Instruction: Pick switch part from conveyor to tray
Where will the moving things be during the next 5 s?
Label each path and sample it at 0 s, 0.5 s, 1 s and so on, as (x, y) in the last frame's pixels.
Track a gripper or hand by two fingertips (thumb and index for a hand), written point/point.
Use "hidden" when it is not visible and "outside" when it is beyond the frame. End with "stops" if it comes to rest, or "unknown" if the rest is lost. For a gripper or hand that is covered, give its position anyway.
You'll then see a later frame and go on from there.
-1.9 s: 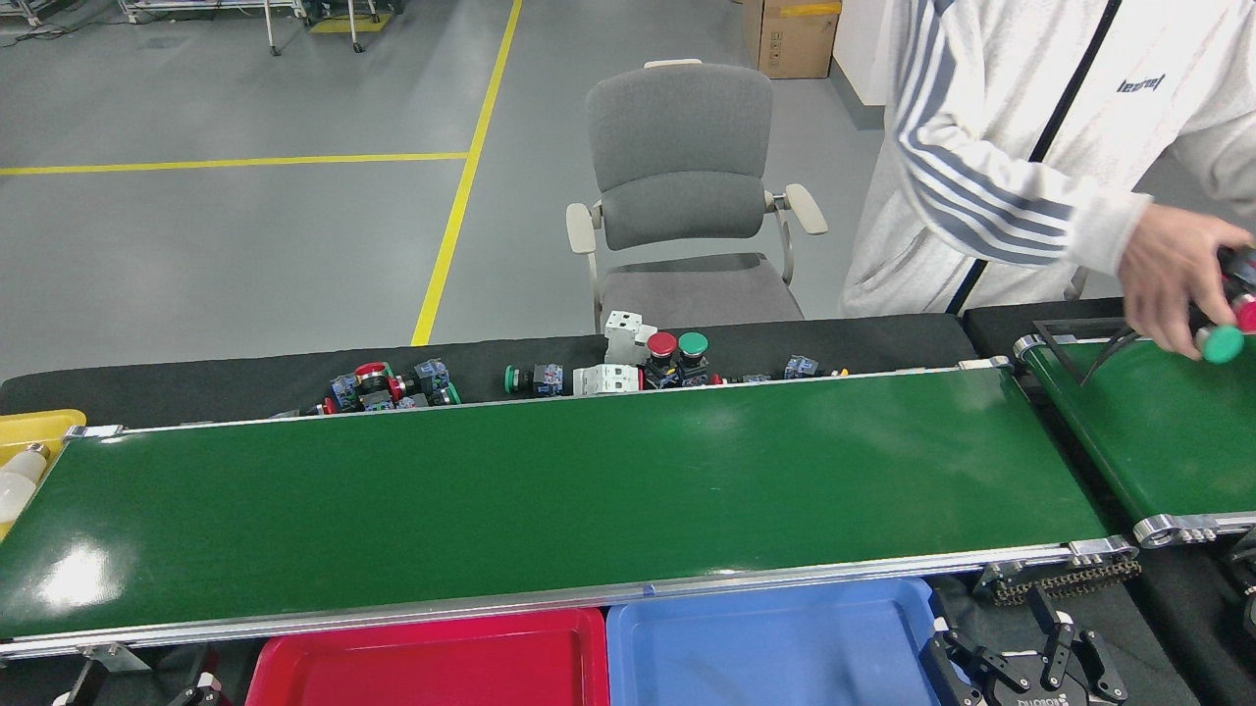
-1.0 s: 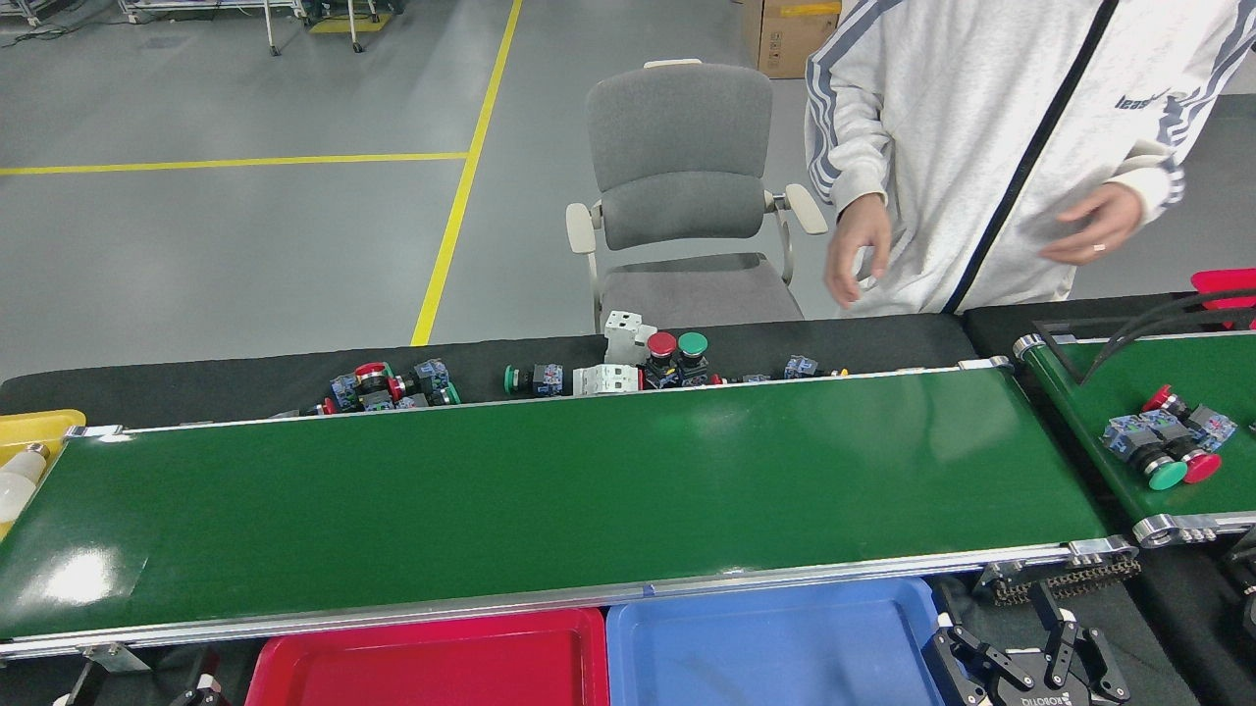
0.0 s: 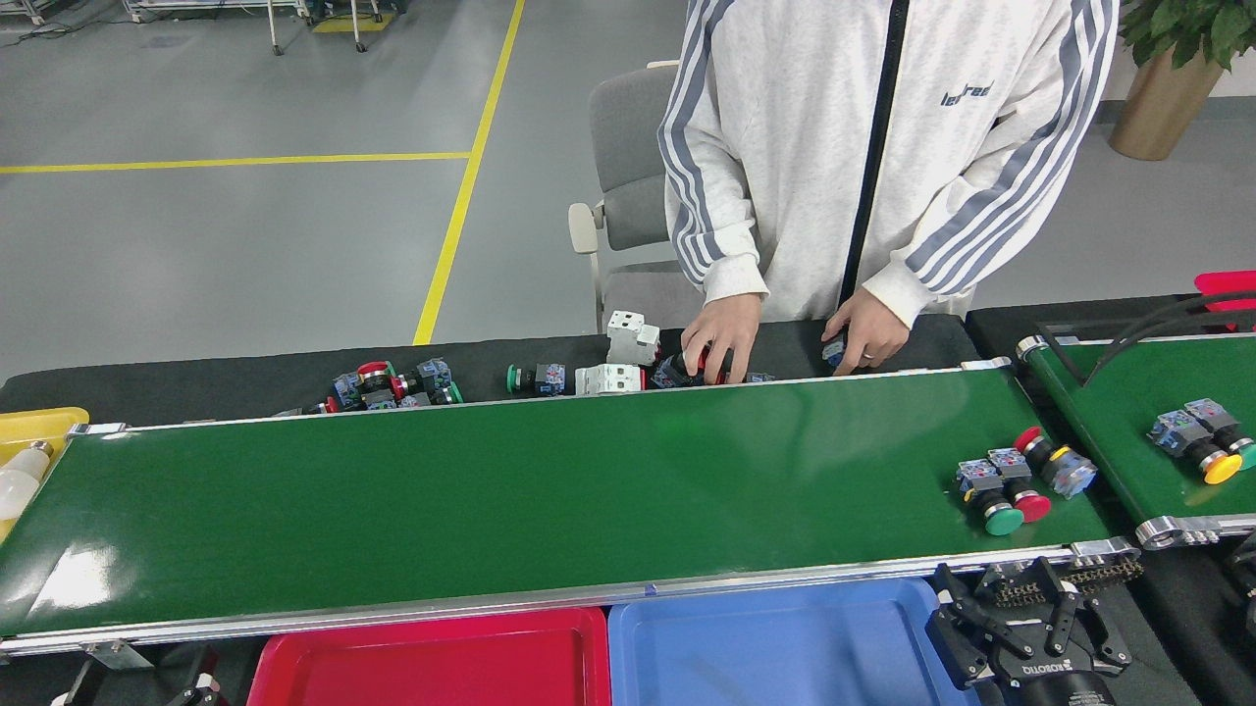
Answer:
green push button switch: (987, 498) (947, 503) (906, 508) (864, 503) (819, 490) (752, 492) (551, 629) hidden hidden hidden hidden
red push button switch: (1018, 484) (978, 489) (938, 494) (896, 491) (852, 480) (779, 468) (565, 584) (506, 645) stops
red push button switch: (1056, 461) (1010, 469) (968, 476) (920, 466) (874, 447) (835, 449) (794, 454) (753, 457) (708, 459) (677, 461) (639, 463)
yellow push button switch: (1195, 447) (1119, 474) (1048, 494) (993, 499) (952, 502) (908, 506) (865, 509) (822, 512) (775, 516) (740, 514) (702, 499)
green push button switch: (1223, 431) (1170, 438) (1098, 460) (1026, 487) (986, 490) (943, 494) (900, 498) (856, 500) (810, 502) (777, 505) (739, 496)
red push button switch: (691, 367) (817, 357) (895, 352) (921, 337) (975, 302) hidden (1250, 429) (1218, 440) (1161, 445) (1089, 472) (1033, 483)
yellow push button switch: (844, 355) (897, 350) (932, 350) (942, 331) (967, 286) hidden hidden (1254, 420) (1226, 432) (1185, 440) (1088, 450)
red push button switch: (738, 380) (782, 347) (841, 342) (910, 332) (958, 280) hidden hidden hidden hidden (1251, 460) (1223, 470)
green push button switch: (718, 365) (824, 337) (887, 320) hidden hidden hidden hidden hidden (959, 264) (1103, 261) hidden
white circuit breaker: (608, 382) (613, 381) (619, 380) (622, 380) (622, 380) (622, 380) (622, 380) (622, 380) (623, 380) (630, 380) (635, 380)
green push button switch: (534, 380) (539, 379) (544, 378) (547, 378) (547, 378) (547, 378) (547, 378) (547, 378) (548, 378) (556, 377) (560, 377)
green push button switch: (436, 382) (442, 381) (448, 380) (451, 378) (451, 378) (451, 378) (451, 378) (451, 378) (452, 378) (460, 376) (464, 375)
red push button switch: (406, 394) (411, 393) (417, 391) (420, 390) (420, 390) (420, 390) (420, 390) (420, 390) (421, 390) (428, 388) (434, 387)
red push button switch: (375, 386) (381, 385) (387, 384) (390, 382) (390, 382) (390, 382) (390, 382) (390, 382) (391, 382) (399, 380) (405, 379)
green push button switch: (357, 384) (363, 383) (369, 382) (373, 380) (373, 380) (373, 380) (373, 380) (373, 380) (373, 380) (381, 376) (387, 375)
red push button switch: (304, 414) (310, 411) (317, 409) (322, 408) (322, 408) (322, 408) (322, 408) (322, 408) (322, 408) (330, 404) (336, 402)
hand on the left: (738, 378)/(710, 380) (798, 339)/(779, 352) (863, 334)/(841, 352) (917, 333)/(892, 356) (954, 287)/(941, 317) (909, 344)/(898, 363) (904, 353)/(895, 370) (903, 353)/(893, 371) (950, 276)/(952, 289) (736, 344)/(674, 335) (1049, 391)/(1023, 419)
hand on the right: (824, 337)/(838, 375) (882, 332)/(894, 368) (910, 327)/(927, 364) (921, 309)/(930, 360) (971, 282)/(952, 320) outside outside outside (1032, 207)/(1023, 288) (1074, 247)/(1075, 278) outside
robot's left gripper: (107, 669)/(210, 656) (106, 669)/(210, 656) (107, 669)/(211, 656) (108, 668)/(212, 656) (109, 668)/(212, 655) (106, 666)/(210, 654) (107, 666)/(211, 654) (102, 665)/(207, 653) (111, 655)/(214, 646) (111, 648)/(215, 639) (108, 644)/(212, 637)
robot's right gripper: (1039, 559)/(948, 566) (1036, 543)/(949, 548) (978, 532)/(897, 544) (933, 506)/(856, 518) (845, 481)/(824, 487) (775, 472)/(762, 479) (573, 576)/(530, 665) (649, 549)/(592, 621) (964, 590)/(874, 581) (833, 539)/(750, 550) (771, 533)/(691, 551)

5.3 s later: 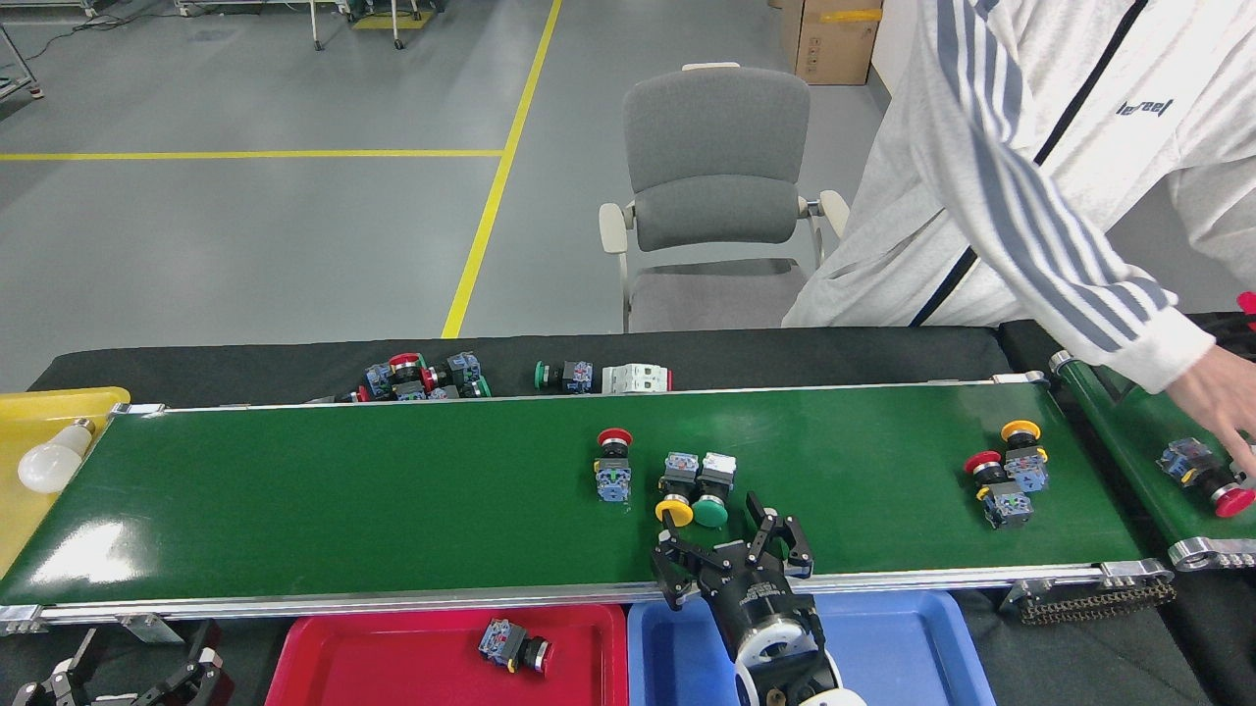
red push button switch: (514, 647) (522, 643) (520, 644) (515, 646) (492, 654) (485, 656) (494, 651) (522, 641) (533, 637) (512, 645) (486, 654)
red push button switch: (614, 465) (583, 464) (541, 466) (491, 469) (419, 481) (366, 488) (361, 484) (390, 542) (368, 640) (315, 698) (290, 704)
yellow push button switch: (677, 488) (652, 460) (609, 452) (560, 454) (489, 463) (442, 464) (428, 458) (431, 448) (404, 446) (333, 459) (253, 478)
green push button switch: (714, 490) (690, 470) (590, 516) (459, 646) (433, 699) (430, 701) (434, 698) (457, 690) (466, 687) (445, 693) (422, 700)
red push button switch: (997, 490) (967, 495) (925, 495) (873, 494) (799, 488) (748, 487) (718, 491) (712, 492) (637, 550) (538, 649) (497, 700)
yellow push button switch: (1024, 457) (1008, 468) (966, 468) (916, 466) (842, 458) (793, 458) (764, 461) (757, 466) (727, 468) (658, 468) (587, 472)
red push button switch: (1205, 477) (1149, 500) (1082, 519) (1028, 517) (950, 502) (898, 498) (867, 505) (858, 520) (826, 526) (756, 523) (682, 520)
green push button switch: hidden hidden hidden (1203, 475) (1065, 484) (987, 491) (961, 499) (955, 518) (926, 527) (854, 520) (779, 513)
white circuit breaker: hidden (1233, 476) (1173, 478) (1068, 471) (942, 453) (878, 448) (851, 454) (844, 467) (816, 473) (748, 470) (675, 470)
white circuit breaker: (638, 380) (643, 378) (668, 354) (875, 263) (1148, 352) (1189, 437) (1152, 454) (1144, 492) (1112, 514) (1035, 504) (955, 489)
green push button switch: (563, 377) (575, 375) (616, 367) (905, 313) hidden (1225, 431) (1209, 443) (1207, 475) (1167, 495) (1082, 487) (999, 469)
green push button switch: (467, 375) (479, 373) (476, 373) (470, 374) (436, 384) (425, 386) (428, 387) (796, 324) hidden hidden (1140, 455)
red push button switch: (438, 386) (449, 382) (447, 383) (440, 385) (406, 395) (396, 398) (405, 395) (780, 339) hidden hidden (1177, 441)
red push button switch: (408, 378) (420, 375) (418, 375) (411, 378) (375, 389) (362, 392) (374, 388) (414, 377) (430, 372) (401, 379) (363, 391)
green push button switch: (390, 375) (402, 371) (400, 371) (393, 374) (358, 386) (347, 390) (358, 386) (402, 373) (420, 367) (389, 375) (348, 387)
red push button switch: (339, 400) (353, 396) (350, 397) (342, 399) (304, 414) (292, 419) (305, 414) (350, 398) (369, 391) (335, 403) (295, 418)
hand on the left: (1254, 422)/(1252, 475) (837, 331)/(796, 346) (701, 354)/(635, 366) (887, 238)/(868, 313) (1121, 336)/(1152, 391) (896, 354)/(883, 376) (551, 373)/(508, 373) (795, 318)/(768, 347) (1035, 247)/(1026, 298) (935, 236)/(933, 285) (604, 319)/(581, 346)
hand on the right: outside outside (950, 269)/(941, 291) (1017, 263)/(995, 286) (1183, 317)/(1182, 345) (1122, 275)/(1115, 296) (944, 253)/(934, 266) (966, 260)/(958, 292) outside outside (1025, 354)/(1090, 370)
robot's left gripper: (108, 638)/(212, 630) (123, 618)/(225, 613) (125, 617)/(227, 612) (261, 540)/(349, 557) (385, 513)/(466, 537) (327, 480)/(404, 487) (358, 479)/(361, 479) (425, 526)/(446, 544) (292, 566)/(361, 602) (182, 581)/(268, 587) (145, 561)/(231, 563)
robot's right gripper: (749, 497)/(673, 514) (682, 475)/(678, 476) (628, 478)/(626, 479) (495, 636)/outside (726, 576)/(650, 617) (849, 541)/(766, 547) (762, 503)/(684, 515) (751, 502)/(712, 506) (672, 512)/(668, 514) (580, 618)/(519, 702) (795, 594)/(711, 613)

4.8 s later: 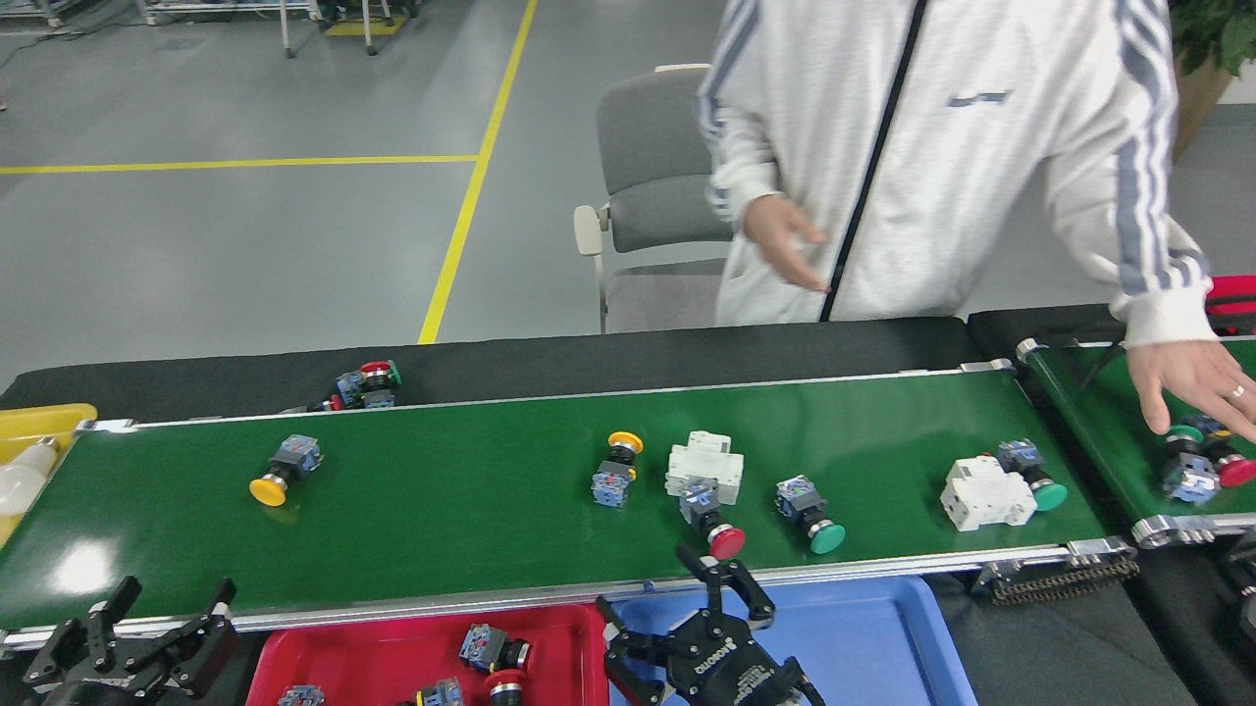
red push button switch: (494, 651) (477, 657) (478, 657) (490, 651) (505, 646) (515, 645) (513, 647) (509, 647) (510, 645) (512, 641) (522, 640)
red push button switch: (296, 704) (283, 704) (283, 704) (294, 703) (312, 697) (319, 701) (318, 702) (314, 702) (314, 702) (318, 700) (327, 696)
yellow push button switch: (286, 469) (216, 488) (175, 491) (201, 479) (276, 599) (347, 654) (366, 670) (363, 671) (365, 667) (369, 665) (379, 662)
red push button switch: (506, 698) (487, 702) (487, 702) (497, 701) (511, 698) (526, 700) (524, 700) (520, 700) (522, 698) (524, 696) (534, 695)
yellow push button switch: (616, 469) (554, 475) (508, 479) (479, 480) (459, 479) (430, 477) (383, 482) (332, 484) (290, 486) (259, 484) (293, 542)
red push button switch: (712, 520) (648, 520) (600, 526) (566, 528) (541, 531) (509, 533) (458, 539) (405, 543) (359, 543) (322, 541) (316, 539)
green push button switch: (809, 514) (746, 512) (699, 515) (680, 511) (569, 617) hidden hidden hidden hidden hidden hidden
white circuit breaker: (704, 469) (642, 471) (596, 475) (566, 476) (545, 477) (516, 478) (469, 482) (419, 484) (377, 486) (341, 486) (338, 482)
white circuit breaker: (987, 494) (919, 485) (875, 489) (846, 497) (827, 509) (799, 515) (750, 518) (699, 518) (647, 518) (607, 518) (569, 519)
green push button switch: (1032, 475) (962, 463) (918, 467) (893, 477) (876, 489) (849, 497) (803, 500) (752, 498) (705, 496) (677, 470) (653, 456)
green push button switch: (1187, 463) (1084, 448) (964, 464) (944, 475) (929, 489) (904, 497) (858, 498) (807, 498) (756, 498) (722, 498) (700, 490)
red push button switch: (1221, 451) (1126, 431) (1026, 462) (1001, 481) (988, 500) (963, 511) (915, 512) (864, 510) (817, 506) (787, 484) (760, 472)
red push button switch: (377, 386) (360, 392) (695, 298) (1031, 277) (1194, 426) (1170, 457) (1046, 479) (993, 481) (950, 482) (913, 482) (882, 489)
green push button switch: (365, 382) (343, 388) (698, 272) (1040, 271) (1238, 426) (1226, 457) (1166, 455) (1050, 483) (1003, 486) (966, 488) (935, 496)
red push button switch: (308, 412) (281, 424) (282, 423) (298, 415) (323, 405) (340, 399) (625, 336) (1072, 290) (1186, 444) (1145, 461) (1070, 495)
hand on the left: (822, 239)/(822, 288) (383, 398)/(337, 404) (677, 248)/(670, 304) (746, 237)/(760, 301) (777, 233)/(793, 297) (442, 374)/(416, 386) (640, 289)/(636, 314) (762, 271)/(769, 308) (737, 285)/(734, 322) (708, 331)/(711, 349) (713, 337)/(720, 352)
hand on the right: (1160, 428)/(1248, 433) (873, 276)/(913, 303) (702, 254)/(704, 328) (1018, 268)/(1055, 312) (1186, 428)/(1244, 420) (895, 306)/(923, 337) (738, 270)/(713, 315) (1054, 274)/(1104, 295) (1123, 337)/(1175, 364) (841, 312)/(835, 337) (851, 328)/(842, 350)
robot's left gripper: (140, 587)/(229, 589) (140, 514)/(223, 513) (146, 507)/(220, 498) (168, 490)/(186, 486) (277, 601)/(317, 628) (232, 639)/(304, 681) (151, 639)/(242, 648) (236, 546)/(314, 568) (219, 506)/(293, 516) (268, 490)/(275, 490) (326, 480)/(331, 482)
robot's right gripper: (681, 551)/(608, 600) (832, 559)/(746, 564) (752, 511)/(673, 525) (693, 508)/(684, 510) (608, 595)/(558, 650) (625, 603)/(558, 674) (919, 606)/(826, 601) (839, 530)/(754, 533) (779, 513)/(699, 521) (748, 472)/(671, 485) (711, 473)/(684, 478)

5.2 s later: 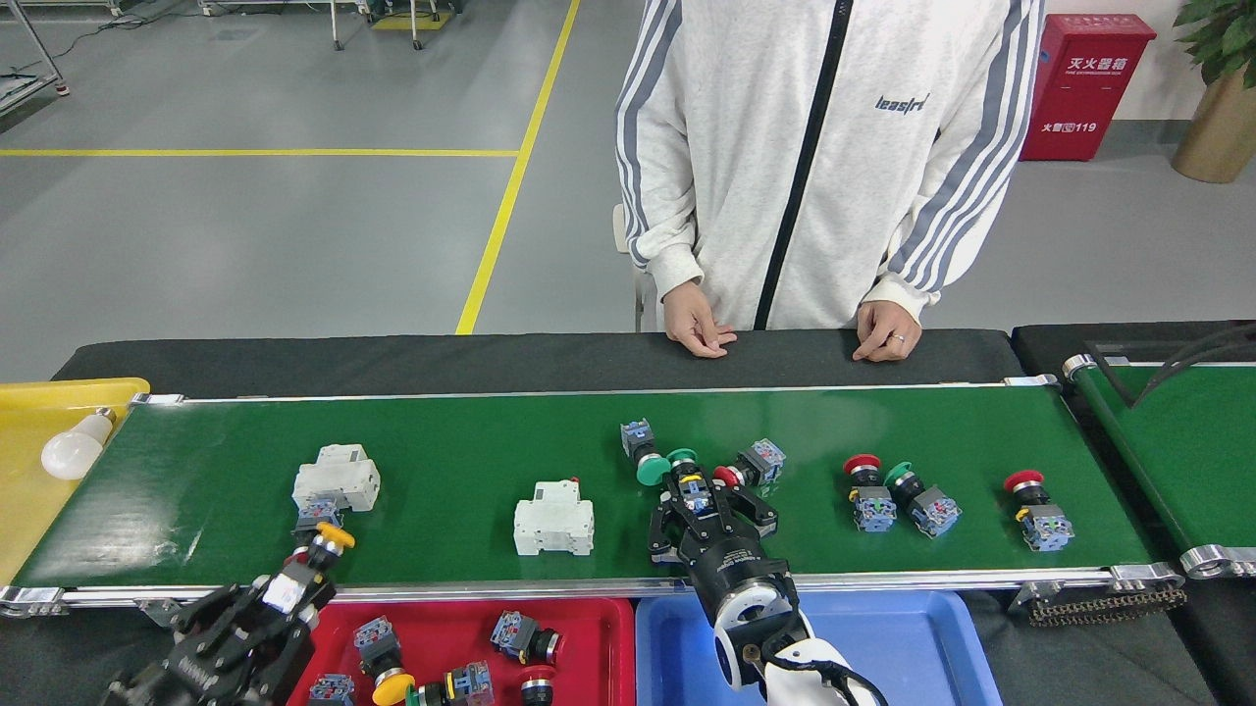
red push button switch: (526, 639) (526, 640) (518, 643) (507, 648) (504, 648) (519, 642) (537, 637) (540, 637) hidden (507, 644) (484, 654)
red push button switch: (332, 694) (337, 698) (337, 702) hidden hidden hidden (361, 696) (360, 697) (354, 700) hidden hidden
yellow push button switch: (383, 661) (383, 663) (381, 667) (366, 673) (364, 673) (379, 665) (400, 658) (405, 662) (393, 667) (365, 677) (337, 690)
green push button switch: (453, 688) (453, 689) (442, 694) (434, 698) (432, 698) (442, 694) (457, 687) (458, 685) (450, 687) (428, 696) (406, 703)
red push button switch: (538, 694) hidden (538, 698) (529, 700) (527, 699) (540, 696) (557, 694) (559, 694) hidden hidden (503, 703)
yellow push button switch: (308, 567) (326, 653) (330, 661) (316, 669) (313, 670) (330, 660) (351, 648) (352, 648) (337, 657) (312, 671) (285, 687)
red push button switch: (314, 537) (267, 542) (218, 547) (148, 562) (98, 565) (130, 548) (289, 562) (459, 624) (455, 628) (433, 640) (407, 654)
white circuit breaker: (337, 481) (293, 483) (245, 488) (180, 501) (132, 506) (119, 492) (112, 473) (72, 476) (3, 519) hidden hidden
white circuit breaker: (553, 520) (508, 522) (459, 526) (396, 535) (348, 537) (323, 528) (303, 517) (260, 517) (199, 530) (112, 555) (33, 583)
green push button switch: (644, 451) (601, 455) (557, 457) (498, 463) (453, 466) (431, 461) (413, 454) (374, 454) (316, 463) (237, 481) (151, 507)
green push button switch: (691, 486) (501, 630) (475, 688) (460, 693) (458, 693) (474, 687) (499, 679) (509, 677) (501, 681) (481, 688) (459, 696)
red push button switch: (750, 467) (707, 471) (661, 471) (604, 475) (558, 477) (534, 474) (514, 471) (474, 471) (417, 477) (342, 493) (262, 515)
red push button switch: (869, 492) (824, 494) (781, 496) (721, 495) (675, 496) (648, 497) (618, 495) (563, 489) (506, 492) (433, 503) (356, 520)
green push button switch: (922, 500) (877, 502) (832, 502) (772, 501) (725, 502) (697, 504) (675, 505) (625, 509) (491, 571) hidden hidden
red push button switch: (1038, 510) (993, 512) (948, 512) (886, 509) (839, 508) (809, 505) (784, 501) (742, 498) (686, 496) (615, 499) (542, 506)
hand on the left: (716, 339)/(724, 353) (714, 339)/(722, 353) (709, 341)/(716, 353) (692, 341)/(700, 353) (687, 341)/(695, 353) (706, 341)/(713, 353) (691, 311)/(691, 316) (624, 252)/(607, 246) (635, 225)/(610, 239) (598, 203)/(571, 215) (562, 210)/(541, 227)
hand on the right: (863, 335)/(854, 357) (863, 337)/(854, 359) (858, 337)/(850, 359) (837, 334)/(832, 355) (828, 333)/(825, 352) (847, 338)/(847, 357) (873, 345)/(877, 365) outside (836, 218)/(870, 236) (787, 198)/(817, 213) (738, 187)/(767, 203)
robot's left gripper: (316, 571)/(326, 577) (259, 645)/(325, 685) (107, 664)/(196, 664) (40, 615)/(136, 608) (37, 581)/(125, 570) (122, 531)/(129, 530) (302, 611)/(334, 631) (297, 638)/(369, 678) (102, 657)/(196, 661) (64, 618)/(157, 618) outside/(90, 589)
robot's right gripper: (694, 474)/(681, 477) (527, 598)/(455, 673) (630, 582)/(550, 629) (867, 569)/(778, 569) (786, 529)/(707, 548) (763, 505)/(685, 526) (704, 477)/(632, 499) (641, 495)/(636, 497) (497, 561)/(425, 639) (592, 516)/(512, 570) (999, 512)/(911, 498)

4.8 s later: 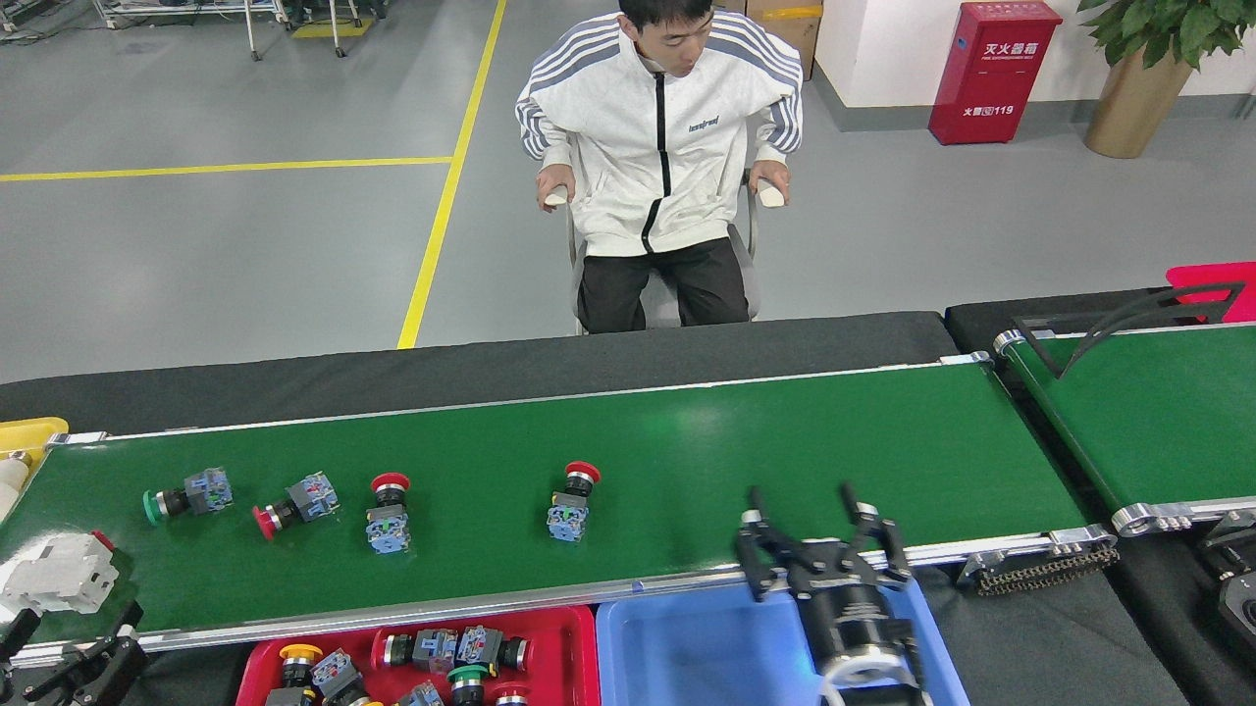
red push button switch: (493, 651) (473, 656) (458, 664) (477, 656) (482, 655) (486, 654) (495, 652) (512, 648) (522, 645) (507, 649) (489, 654)
yellow push button switch: (347, 686) (325, 695) (302, 701) (327, 695) (333, 694) (339, 692) (347, 689) (367, 679) (378, 675) (362, 682) (341, 691)
green push button switch: (412, 702) (398, 704) hidden (408, 704) (409, 704) (414, 703) (422, 701) (436, 698) (445, 696) (431, 700) (417, 702)
red push button switch: (510, 702) (495, 704) hidden (500, 704) (502, 704) (506, 704) hidden (529, 703) (540, 701) (527, 702) (510, 704)
yellow push button switch: (294, 682) (273, 693) (256, 701) (277, 694) (283, 692) (289, 690) (296, 687) (314, 676) (325, 669) (311, 676) (289, 689)
red push button switch: (416, 649) (397, 660) (378, 669) (399, 660) (404, 658) (409, 657) (418, 654) (437, 645) (447, 639) (431, 645) (412, 656)
white circuit breaker: (57, 575) (6, 592) hidden (35, 533) (298, 597) (540, 634) (664, 666) (709, 703) (718, 704) (705, 702) (692, 702)
green push button switch: (186, 496) (111, 519) (39, 546) (84, 502) (55, 499) (26, 496) (4, 496) hidden (4, 496) hidden hidden
green push button switch: (467, 694) (450, 698) (434, 701) (452, 699) (458, 698) (464, 698) (472, 696) (487, 690) (496, 688) (482, 692) (465, 696)
red push button switch: (296, 506) (223, 525) (149, 551) (132, 538) (95, 537) (56, 537) (21, 536) (14, 524) (18, 522) hidden hidden
red push button switch: (389, 512) (319, 529) (249, 551) (227, 543) (192, 542) (151, 545) (108, 547) (92, 531) (70, 520) (4, 533) hidden
red push button switch: (573, 502) (507, 511) (442, 523) (420, 524) (383, 527) (344, 531) (301, 533) (278, 525) (248, 520) (180, 535) (109, 553)
hand on the left: (569, 196)/(544, 210) (553, 226)/(538, 247) (525, 243)/(518, 263) (544, 259)/(536, 280) (544, 281)/(538, 302) (541, 295)/(530, 317) (522, 318)/(511, 336) (504, 339)/(491, 349) outside outside outside
hand on the right: (754, 188)/(783, 202) (720, 187)/(750, 204) (688, 185)/(713, 206) (714, 201)/(737, 220) (720, 228)/(745, 250) (722, 243)/(747, 266) (711, 271)/(739, 290) (701, 310)/(726, 328) outside outside outside
robot's left gripper: (37, 617)/(132, 611) outside/(35, 589) outside (1, 560)/(11, 558) (326, 625)/(333, 630) (571, 655)/(580, 666) (598, 645)/outside (280, 601)/(360, 625) (92, 612)/(182, 624) (110, 558)/(191, 569) (82, 552)/(139, 546)
robot's right gripper: (864, 491)/(779, 494) (1022, 509)/(933, 495) (985, 500)/(899, 496) (995, 500)/(909, 494) (1009, 499)/(922, 492) (1068, 487)/(975, 483) (1059, 492)/(967, 491) (1058, 496)/(966, 495) (1040, 503)/(950, 503) (1003, 527)/(916, 527) (1002, 527)/(914, 528)

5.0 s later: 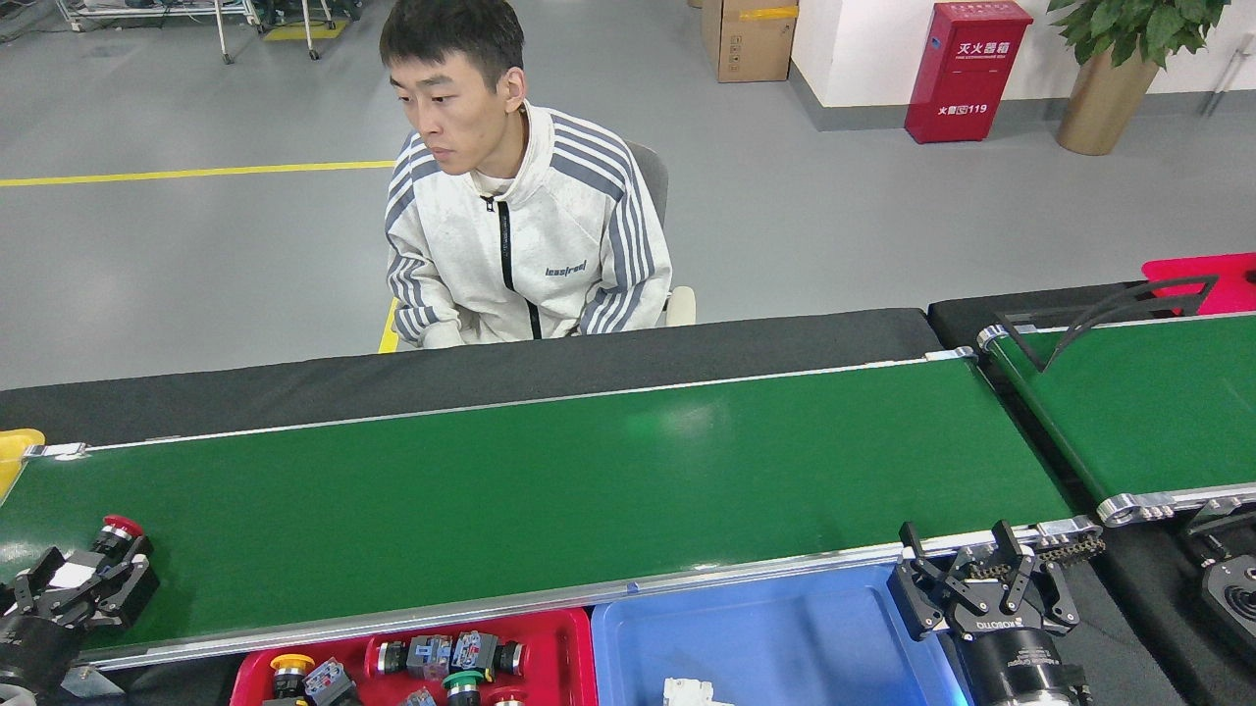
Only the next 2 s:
red push button switch: (102, 555) (142, 550) (222, 637) hidden hidden
robot's left gripper: (89, 552)/(130, 547) (177, 543)/(181, 544) outside outside outside/(95, 694)
robot's right gripper: (1001, 526)/(913, 528) (1003, 524)/(916, 527) (1020, 518)/(931, 524) (1011, 554)/(924, 564) (1030, 549)/(941, 555)

